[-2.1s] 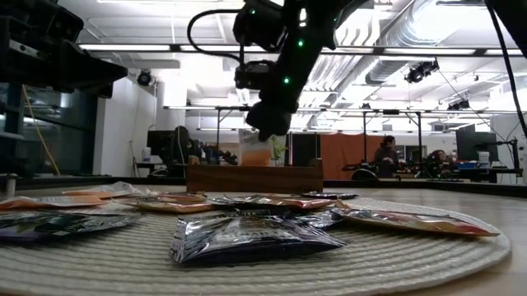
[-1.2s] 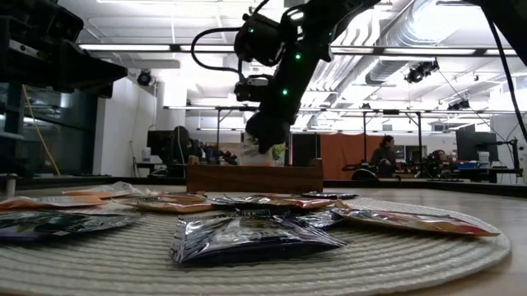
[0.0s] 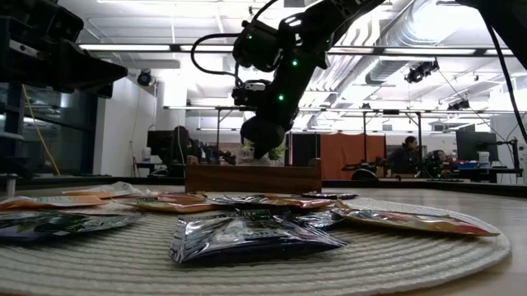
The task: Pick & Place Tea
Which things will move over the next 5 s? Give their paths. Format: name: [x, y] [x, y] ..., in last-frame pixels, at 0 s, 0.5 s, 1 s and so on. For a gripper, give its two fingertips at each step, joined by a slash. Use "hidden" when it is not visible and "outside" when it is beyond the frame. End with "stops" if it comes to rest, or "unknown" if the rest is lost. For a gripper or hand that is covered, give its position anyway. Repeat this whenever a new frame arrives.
red and yellow tea packet: [282, 201] [282, 201] [282, 201] [282, 201] [282, 201] [283, 199] [285, 194] [288, 190] [287, 192] [285, 196] [284, 199]
robot's right gripper: [255, 158]/[258, 154] [256, 136]/[263, 128] [269, 66]/[276, 69] [275, 54]/[275, 72] [323, 78]/[317, 99] [341, 146]/[341, 168] [304, 157]/[317, 181] [292, 181]/[309, 204] [291, 183]/[308, 205] [290, 181]/[307, 201] [293, 176]/[309, 193]

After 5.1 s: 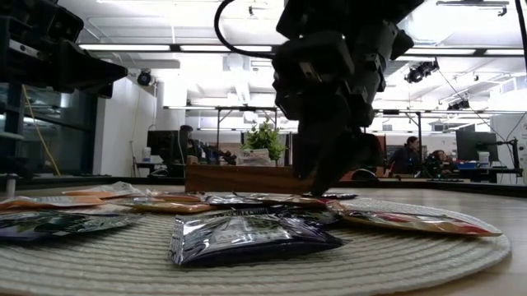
red and yellow tea packet: [283, 200] [283, 200] [278, 201] [270, 203] [262, 204] [254, 205] [247, 201] [221, 189] [202, 194] [195, 199] [193, 198]
red and yellow tea packet: [414, 222] [414, 222] [414, 222] [412, 225] [409, 229] [413, 233] stops
purple foil tea packet: [252, 239] [252, 239] [252, 239] [227, 243] [196, 248] [174, 255] [158, 261] [151, 262] stops
dark green tea packet: [58, 224] [58, 224] [58, 224] [45, 225] [29, 226] stops
shiny dark foil tea packet: [306, 220] [306, 220] [306, 220] [297, 222] [286, 224] [281, 228] [280, 227] [281, 225] stops
yellow and orange tea packet: [165, 205] [165, 205] [165, 205] [159, 205] [152, 206] stops
robot's right gripper: [294, 178]/[310, 194] [292, 187]/[308, 204] [280, 175]/[295, 198] [283, 180]/[297, 201] [279, 185]/[293, 211] [282, 169]/[291, 195] [284, 180]/[286, 188] [264, 170]/[264, 170] [215, 129]/[215, 129] [229, 131]/[229, 131] [215, 165]/[218, 172]

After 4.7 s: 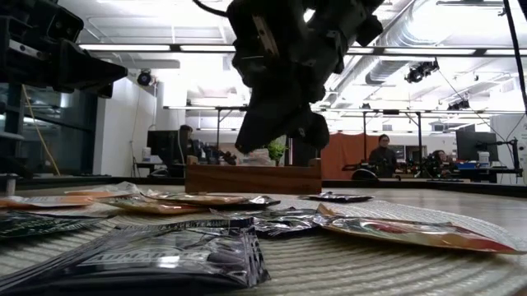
red and yellow tea packet: [194, 198] [191, 198] [188, 198] [185, 199] [177, 202] [181, 187] [214, 133] [257, 123] [292, 141] [301, 157] hidden
yellow and orange tea packet: [148, 207] [148, 207] [148, 207] [147, 207] [140, 205] [138, 205] [133, 208] stops
robot's right gripper: [236, 147]/[237, 149] [212, 188]/[211, 184] [185, 177]/[186, 175] [191, 199]/[192, 197] [186, 222]/[189, 220] [193, 214]/[194, 214] [199, 116]/[200, 116] [254, 131]/[255, 131] [290, 143]/[291, 143] [293, 154]/[294, 154] [291, 163]/[295, 163]

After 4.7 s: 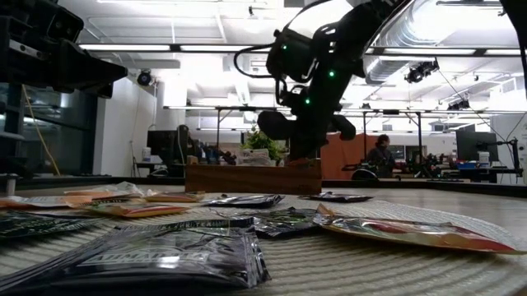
red and yellow tea packet: [413, 233] [413, 233] [413, 233] [413, 233] [413, 233] [413, 233] [413, 233] [413, 233] [413, 233] [404, 233] [384, 239]
purple foil tea packet: [148, 263] [148, 263] [148, 263] [148, 263] [148, 263] [148, 263] [148, 263] [148, 263] [148, 263] [137, 264] [105, 265]
dark green tea packet: [25, 225] [25, 225] [25, 225] [25, 225] [25, 225] [25, 225] [25, 225] [25, 225] [25, 225] [21, 226] [14, 228]
shiny dark foil tea packet: [278, 222] [278, 222] [278, 222] [278, 222] [278, 222] [278, 222] [278, 222] [278, 222] [278, 222] [271, 221] [252, 220]
yellow and orange tea packet: [132, 210] [132, 210] [132, 210] [132, 210] [132, 210] [132, 210] [132, 210] [132, 210] [132, 210] [128, 210] [119, 210]
robot's right gripper: [292, 162]/[293, 162] [290, 164]/[298, 164] [284, 158]/[297, 157] [276, 123]/[286, 125] [305, 96]/[311, 112] [412, 92]/[406, 123] [450, 146]/[441, 183] [424, 181]/[418, 208] [411, 174]/[393, 191] [407, 223]/[386, 229] outside

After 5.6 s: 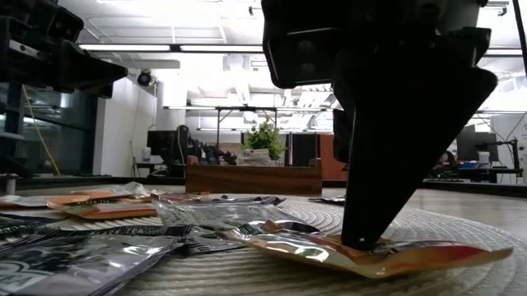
red and yellow tea packet: [366, 253] [372, 231] [375, 215] [372, 216] [366, 217] [362, 216] [360, 212] [323, 158] [288, 108] [290, 128] [291, 147]
round woven placemat: [226, 251] [213, 241] [204, 235] [202, 235] [198, 236] [194, 236] [194, 235] [193, 233] stops
purple foil tea packet: [62, 267] [162, 252] [228, 242] [218, 243] [200, 244] [184, 245] [176, 245] [198, 240] [222, 236] stops
dark green tea packet: [7, 230] [38, 226] [59, 223] [54, 223] [46, 222] [39, 222] [38, 221] [48, 221] [58, 221] stops
shiny dark foil tea packet: [231, 222] [256, 216] [273, 212] [270, 212] [265, 211] [260, 211] [257, 213] [263, 212] [270, 210] stops
yellow and orange tea packet: [105, 210] [127, 208] [142, 206] [138, 206] [132, 206] [127, 206] [125, 206] [132, 206] [138, 206] stops
robot's right gripper: outside [363, 225]/[363, 225] [355, 174]/[355, 174] [368, 185]/[365, 183] [374, 234]/[365, 222] [363, 265]/[358, 252] [365, 260]/[364, 259] [323, 163]/[323, 163] [271, 110]/[271, 110] [278, 131]/[278, 131] [285, 150]/[285, 150]

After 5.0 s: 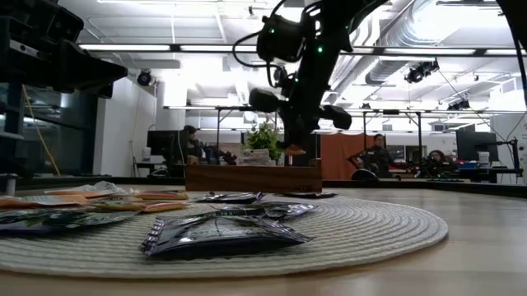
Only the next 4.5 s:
red and yellow tea packet: [291, 149] [296, 163] [295, 170] stops
robot's right gripper: [286, 151]/[286, 151] [289, 164]/[289, 164] [287, 170]/[287, 170] [283, 169]/[291, 170] [279, 162]/[292, 164] [282, 153]/[295, 155] [282, 144]/[295, 146] [278, 115]/[288, 119] [311, 99]/[310, 107] [332, 146]/[334, 152]

